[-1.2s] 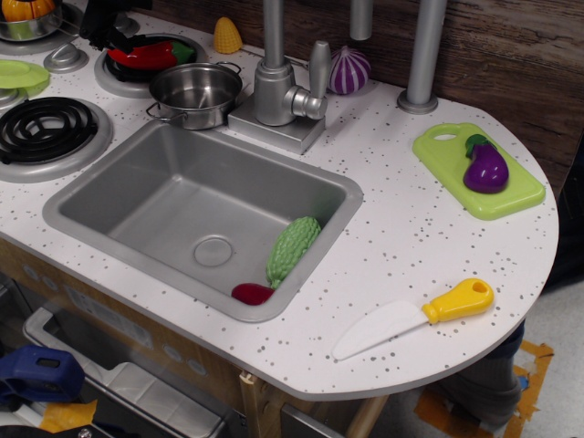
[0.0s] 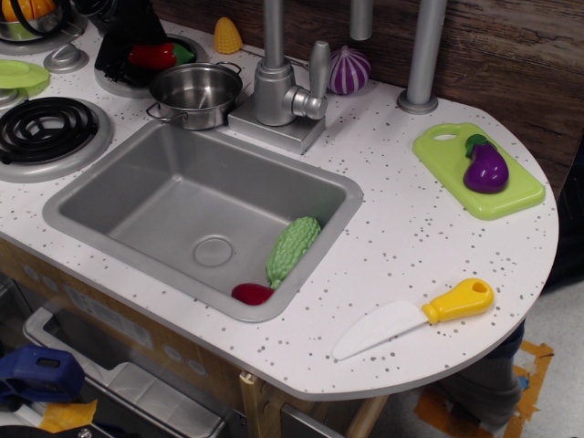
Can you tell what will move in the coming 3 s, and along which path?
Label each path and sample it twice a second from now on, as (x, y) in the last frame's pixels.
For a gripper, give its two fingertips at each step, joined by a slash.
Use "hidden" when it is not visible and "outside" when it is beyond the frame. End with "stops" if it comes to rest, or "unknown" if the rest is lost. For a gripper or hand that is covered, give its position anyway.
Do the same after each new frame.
red toy chili pepper: (153, 56) (153, 58) (155, 61) (150, 54) (141, 36) (135, 21) (152, 48)
small steel pot: (195, 95) (195, 95) (187, 104) (183, 109) stops
black robot gripper: (139, 82)/(164, 44) (133, 81)/(154, 45) (130, 78)/(146, 50) (124, 65)/(136, 43) (111, 43)/(123, 24) (101, 27)/(114, 8) (120, 58)/(132, 36)

